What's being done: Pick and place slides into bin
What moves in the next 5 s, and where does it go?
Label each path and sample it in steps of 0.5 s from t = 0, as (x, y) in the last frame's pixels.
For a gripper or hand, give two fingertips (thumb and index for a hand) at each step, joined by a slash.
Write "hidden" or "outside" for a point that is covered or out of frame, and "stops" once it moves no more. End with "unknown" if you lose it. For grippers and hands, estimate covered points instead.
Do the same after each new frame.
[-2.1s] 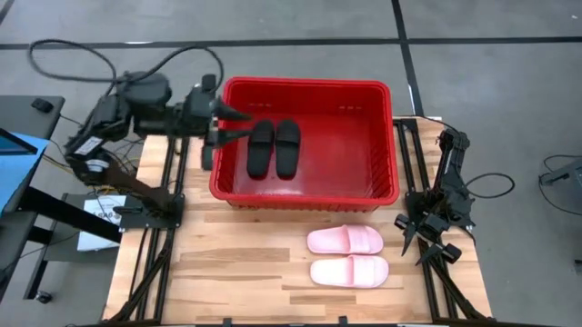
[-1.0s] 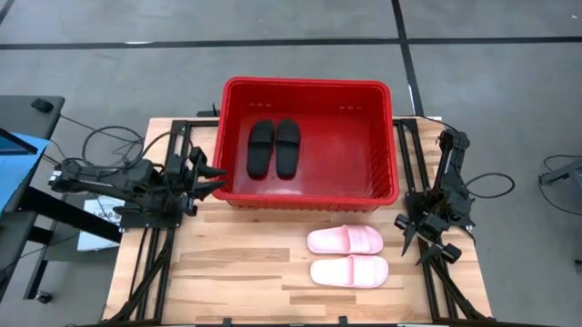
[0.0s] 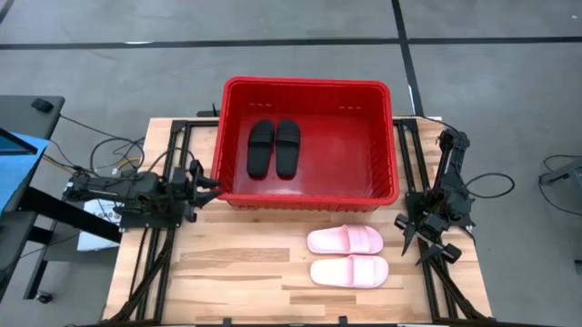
robot's left gripper: (224, 184)/(223, 192) (224, 181)/(223, 188) (211, 215)/(204, 222) (203, 227)/(196, 235) (198, 243)/(190, 251) (198, 242)/(192, 250) (205, 234)/(199, 243) stops
robot's right gripper: (415, 264)/(403, 256) (415, 264)/(403, 256) (423, 259)/(409, 252) (446, 230)/(430, 222) (451, 223)/(435, 213) (454, 218)/(438, 210) (432, 208)/(420, 196) (423, 240)/(415, 227) (412, 251)/(410, 239) (391, 246)/(399, 238) (366, 257)/(376, 251)

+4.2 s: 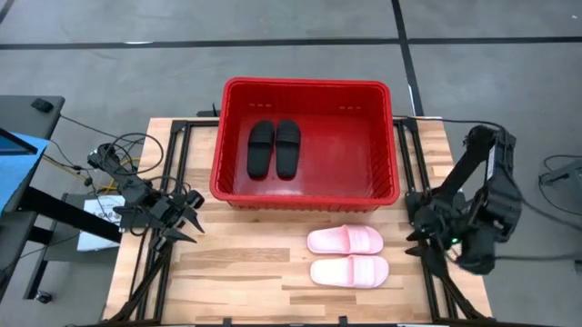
robot's right gripper: (405, 250)/(407, 239) (382, 250)/(391, 243) (364, 256)/(374, 250) (376, 251)/(387, 246) (385, 249)/(395, 244) (385, 246)/(394, 241) (378, 246)/(387, 241) (371, 244)/(378, 240) (376, 240)/(377, 240) stops

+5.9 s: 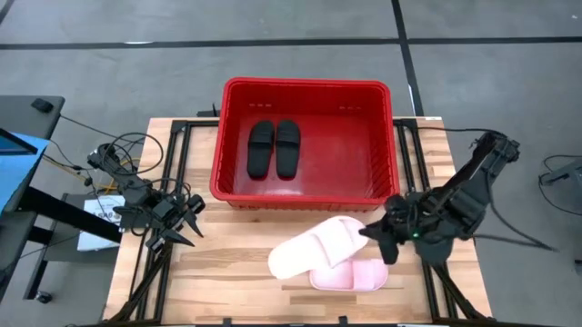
pink slide sandal: (318, 247) (332, 183) (345, 119) (341, 96) (334, 119) (332, 143) (328, 154) (324, 159) (322, 158) stops
human hand: outside outside outside outside outside (400, 318)/(415, 300) (384, 315)/(397, 296) (367, 312)/(378, 293) (364, 312)/(374, 294) (361, 313)/(369, 295) (356, 313)/(363, 294)
robot's left gripper: (203, 238)/(196, 246) (203, 238)/(196, 246) (203, 238)/(196, 246) (207, 232)/(201, 240) (210, 226)/(205, 235) (212, 223)/(207, 231) stops
robot's right gripper: (360, 229)/(360, 229) (385, 169)/(385, 169) (402, 102)/(402, 102) (380, 71)/(380, 70) (353, 89)/(353, 89) (341, 112)/(341, 112) (333, 124)/(333, 124) (323, 124)/(323, 124) stops

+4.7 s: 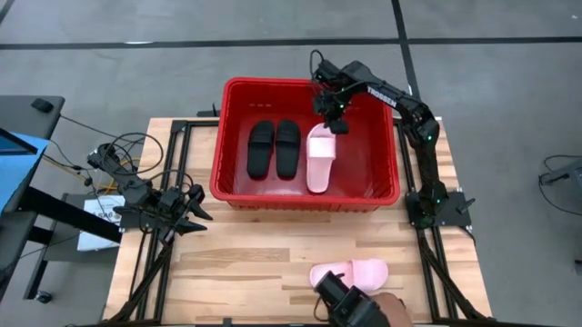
human hand: (359, 313)/(367, 295) (355, 312)/(360, 293) (351, 312)/(355, 292) (349, 311)/(351, 290) (345, 313)/(344, 292) (338, 324)/(342, 304) outside outside outside outside outside
robot's right gripper: (324, 127)/(324, 126) (322, 125)/(321, 124) (321, 125)/(320, 122) (321, 126)/(320, 120) (323, 123)/(322, 117) (319, 116)/(319, 108) (339, 125)/(341, 117) (348, 149)/(351, 141) (370, 203)/(373, 196) (409, 234)/(414, 228) (398, 255)/(406, 249)

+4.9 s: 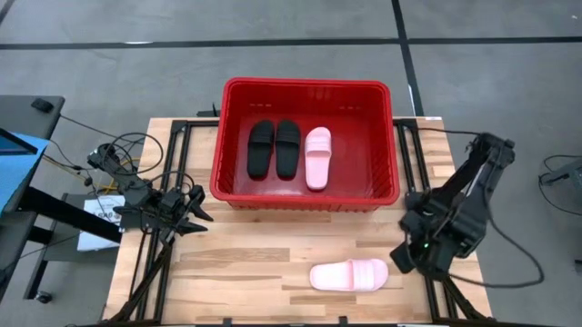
pink slide sandal: (349, 275) (349, 275) (349, 275) (349, 275) (350, 276) (348, 278) (344, 281) (339, 272) (334, 255) (325, 243) (316, 217)
robot's right gripper: (401, 253)/(409, 247) (387, 266)/(397, 261) (379, 278)/(388, 274) (383, 274)/(392, 269) (379, 277)/(387, 272) (383, 271)/(383, 271) (376, 265)/(376, 265) (370, 250)/(370, 250) (368, 235)/(368, 235) (358, 218)/(358, 218) (350, 186)/(350, 186)

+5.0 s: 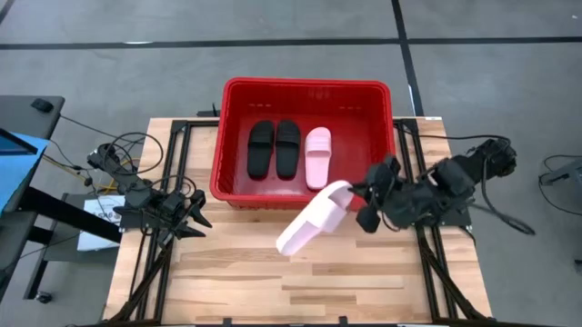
pink slide sandal: (316, 217) (323, 174) (331, 131) (339, 131) (348, 131) (354, 134) (353, 142) (350, 150) (349, 156) stops
robot's right gripper: (350, 186)/(350, 186) (351, 144)/(351, 144) (361, 102)/(361, 102) (368, 81)/(368, 81) (367, 94)/(367, 94) (368, 101)/(368, 101) (363, 109)/(363, 109) (355, 118)/(355, 118) (353, 123)/(353, 123) stops

